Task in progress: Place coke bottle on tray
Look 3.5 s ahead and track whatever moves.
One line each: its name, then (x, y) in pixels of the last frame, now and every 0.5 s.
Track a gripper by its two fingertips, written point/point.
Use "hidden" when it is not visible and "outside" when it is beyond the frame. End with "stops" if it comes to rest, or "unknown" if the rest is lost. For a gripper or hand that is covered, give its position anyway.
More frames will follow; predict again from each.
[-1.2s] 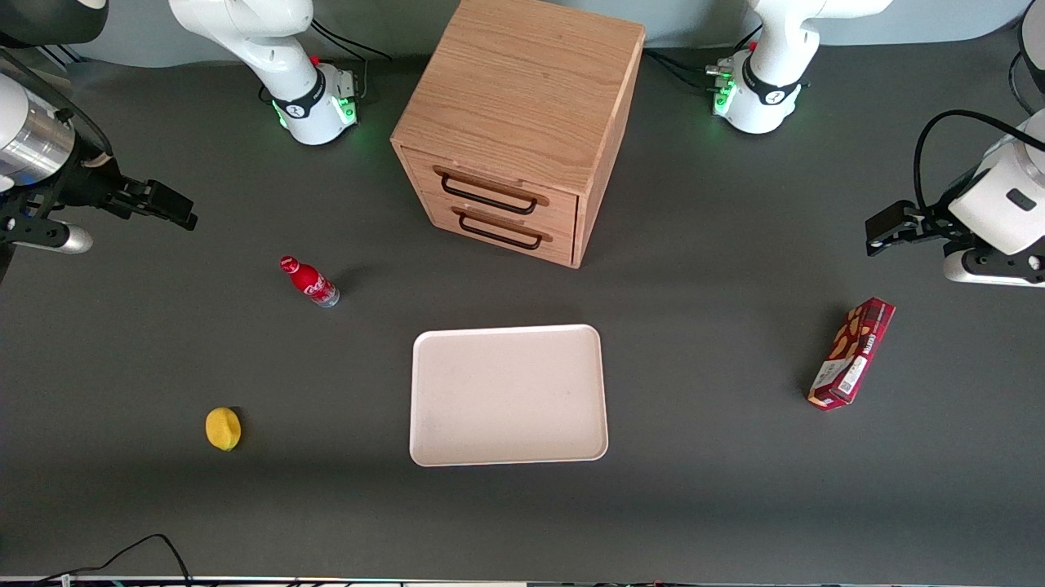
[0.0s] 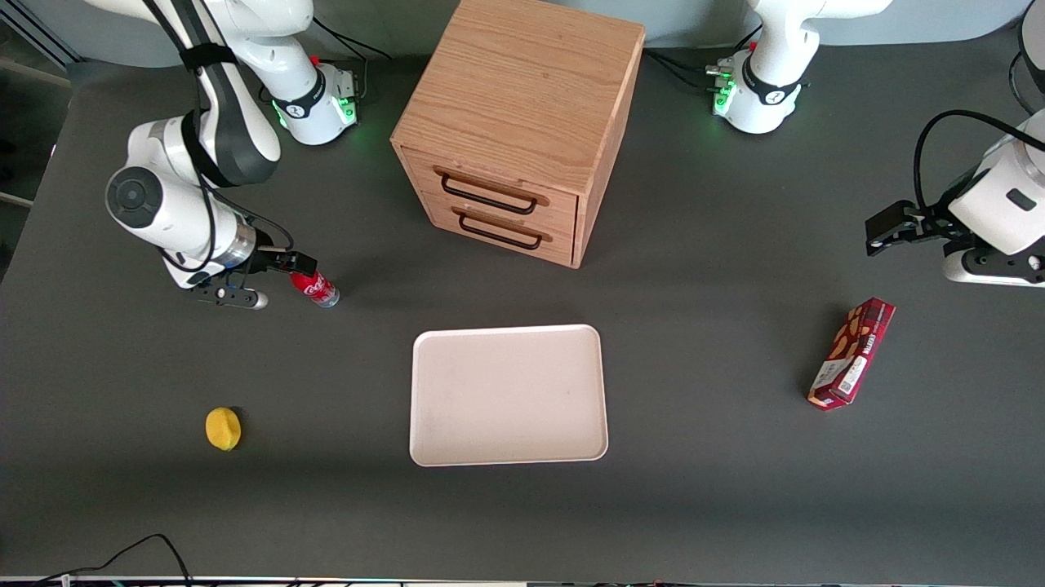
red coke bottle: (310, 282) (313, 282) (294, 281) (290, 300) (357, 367) (407, 416) (416, 421) (426, 426)
left gripper: (312, 272)/(313, 261) (308, 271)/(310, 258) (279, 266)/(282, 250) (266, 289)/(269, 273) (335, 369)/(341, 354) (377, 409)/(383, 394) (356, 387)/(362, 373) (335, 366)/(341, 352)

